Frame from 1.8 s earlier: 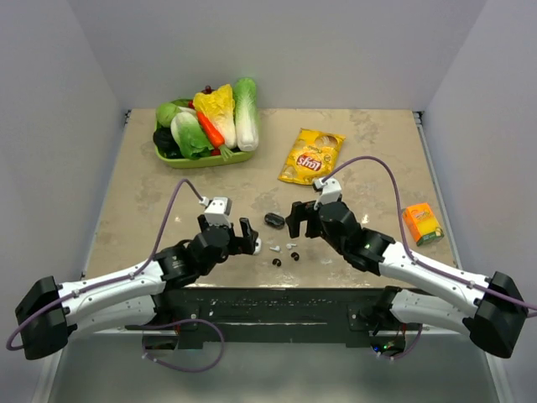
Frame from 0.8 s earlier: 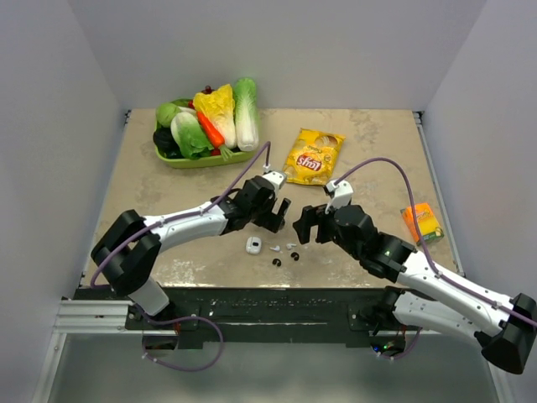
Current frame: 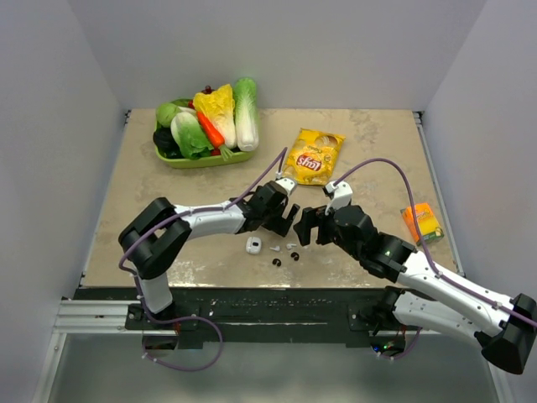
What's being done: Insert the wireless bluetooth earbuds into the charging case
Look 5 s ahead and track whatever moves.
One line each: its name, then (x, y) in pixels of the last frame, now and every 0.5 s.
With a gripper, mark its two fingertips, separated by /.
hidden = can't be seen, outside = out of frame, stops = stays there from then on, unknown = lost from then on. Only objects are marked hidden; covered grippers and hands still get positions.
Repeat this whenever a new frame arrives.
black charging case: hidden hidden hidden hidden hidden (265, 223) (266, 240) (269, 243) (272, 238) stops
robot's left gripper: (264, 214)/(287, 227) (264, 215)/(285, 227) (265, 215)/(285, 225) (264, 214)/(285, 225) (265, 216)/(283, 225) (256, 212)/(274, 222) (262, 236)/(274, 255) (267, 233)/(278, 254) (269, 226)/(280, 249) stops
robot's right gripper: (295, 226)/(320, 218) (295, 226)/(321, 218) (295, 227)/(321, 219) (296, 227)/(322, 219) (296, 227)/(322, 219) (293, 209)/(321, 203) (280, 217)/(306, 206) (268, 232)/(290, 220) (265, 234)/(285, 223) (268, 229)/(287, 219) (275, 226)/(294, 217)

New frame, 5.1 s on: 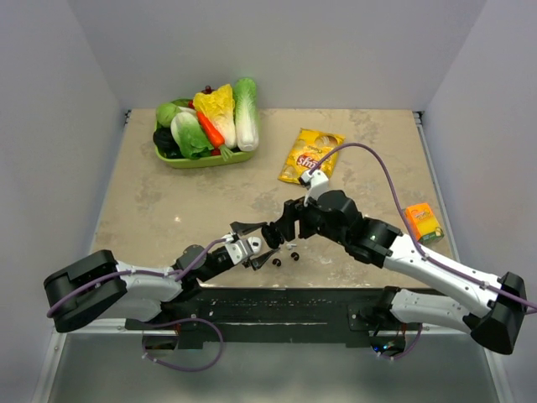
black charging case: (271, 235) (271, 235) (271, 235) (278, 230) (287, 223) (287, 228) (285, 231) (278, 227) (274, 226) (272, 227) (272, 230)
robot's left gripper: (268, 224)/(280, 247) (268, 224)/(280, 246) (268, 224)/(280, 247) (268, 224)/(280, 246) (263, 212)/(282, 238) (273, 211)/(285, 241) (291, 224)/(291, 253) (293, 229)/(293, 253) (295, 231)/(295, 244) (295, 235)/(295, 242) (285, 235)/(285, 243)
robot's right gripper: (275, 224)/(294, 215) (272, 227)/(283, 221) (273, 226)/(280, 223) (278, 225)/(278, 225) (292, 209)/(292, 209) (289, 218)/(289, 218) (292, 219)/(292, 219) (291, 220)/(291, 220) (291, 220)/(292, 220) (292, 221)/(292, 220) (283, 226)/(293, 215)

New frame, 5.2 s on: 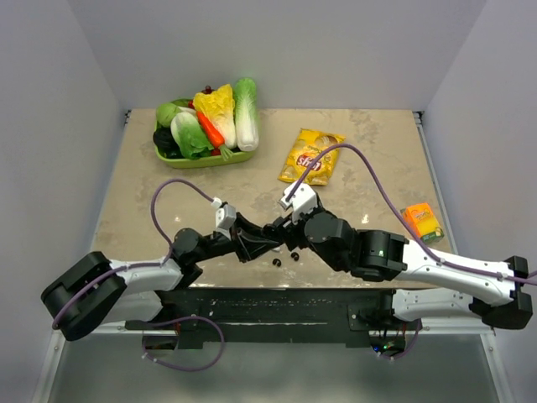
black charging case: (273, 232) (269, 248) (267, 243) (263, 227) (263, 203) (258, 186) (260, 198) (256, 220) (255, 240) (259, 246) (262, 252)
robot's left gripper: (277, 235)/(279, 242) (273, 251)/(275, 259) (271, 246)/(274, 254) (268, 231)/(270, 240) (270, 203)/(271, 213) (257, 167)/(262, 176) (266, 204)/(268, 213) (270, 220)/(270, 230) (255, 233)/(257, 240) (262, 242)/(262, 251) (266, 254)/(266, 263)
robot's right gripper: (280, 222)/(298, 207) (300, 228)/(316, 222) (293, 230)/(309, 225) (292, 217)/(310, 208) (290, 219)/(308, 209) (291, 215)/(310, 207) (294, 191)/(311, 183) (300, 215)/(316, 207) (300, 206)/(317, 198) (291, 240)/(304, 235) (291, 249)/(302, 245)

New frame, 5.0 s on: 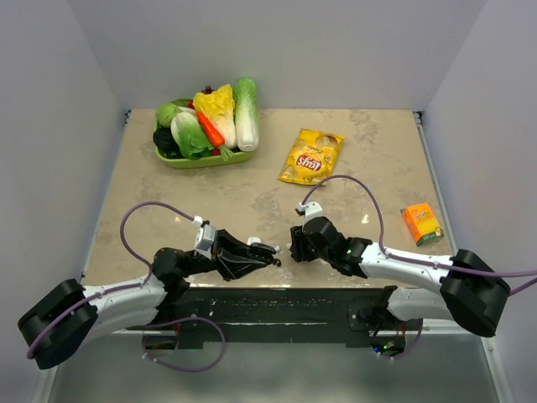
black charging case: (262, 252) (262, 252) (262, 252) (262, 253) (262, 252) (262, 247) (265, 233) (277, 239) (279, 245) (280, 240) (281, 239)
first black earbud: (295, 256) (295, 256) (295, 256) hidden hidden (301, 229) (308, 241) (299, 249) hidden hidden hidden
robot's left gripper: (266, 254)/(266, 263) (267, 254)/(267, 263) (267, 254)/(267, 263) (267, 255)/(268, 264) (268, 256)/(268, 265) (267, 248)/(268, 256) (275, 233)/(275, 241) (281, 243)/(279, 250) (285, 249)/(283, 256) (286, 244)/(284, 252) (287, 243)/(286, 250)
robot's right gripper: (291, 249)/(302, 245) (294, 251)/(303, 249) (291, 250)/(298, 248) (289, 254)/(297, 252) (290, 254)/(291, 253) (301, 224)/(301, 224) (306, 242)/(306, 241) (295, 244)/(295, 244) (287, 240)/(287, 240) stops

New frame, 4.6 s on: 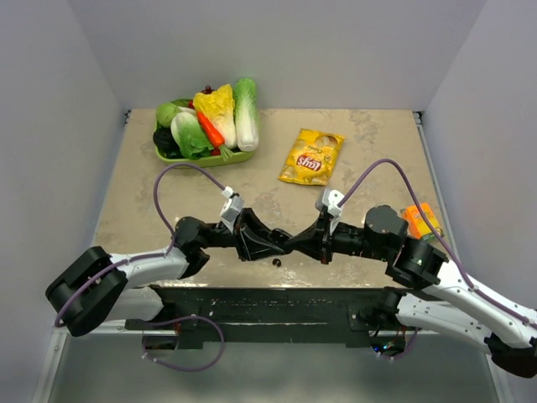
black charging case: (280, 239) (281, 239) (281, 238) (281, 238) (281, 238) (282, 236) (279, 235) (270, 244) (263, 250) stops
robot's left gripper: (286, 243)/(285, 251) (287, 243)/(286, 250) (287, 243)/(285, 251) (287, 242)/(286, 250) (287, 241)/(286, 249) (287, 239)/(286, 247) (285, 235)/(285, 243) (273, 247)/(273, 255) (267, 252)/(267, 260) stops
robot's right gripper: (287, 243)/(287, 242) (288, 240)/(288, 240) (287, 240)/(287, 240) (286, 241)/(286, 241) (287, 240)/(287, 240) (287, 240)/(288, 238) (292, 243)/(302, 227) (289, 248)/(300, 241) (277, 265)/(287, 259) (274, 262)/(279, 258) (274, 260)/(285, 253)

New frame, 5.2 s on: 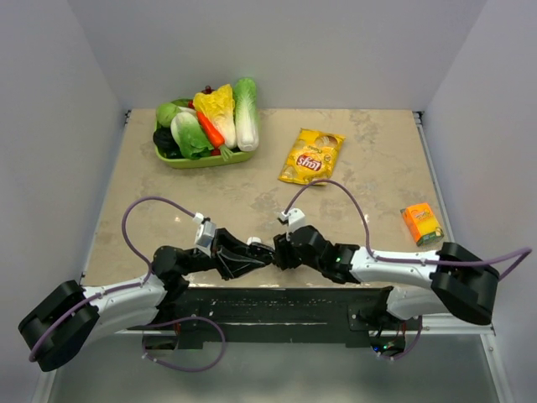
robot's right gripper: (274, 255)/(284, 249) (273, 268)/(274, 268) (275, 266)/(275, 266) (282, 262)/(282, 262) (288, 260)/(291, 258) (286, 258)/(286, 258) (283, 259)/(283, 259) (284, 252)/(286, 252) (274, 253)/(283, 248) (272, 262)/(272, 262) (278, 259)/(278, 259)

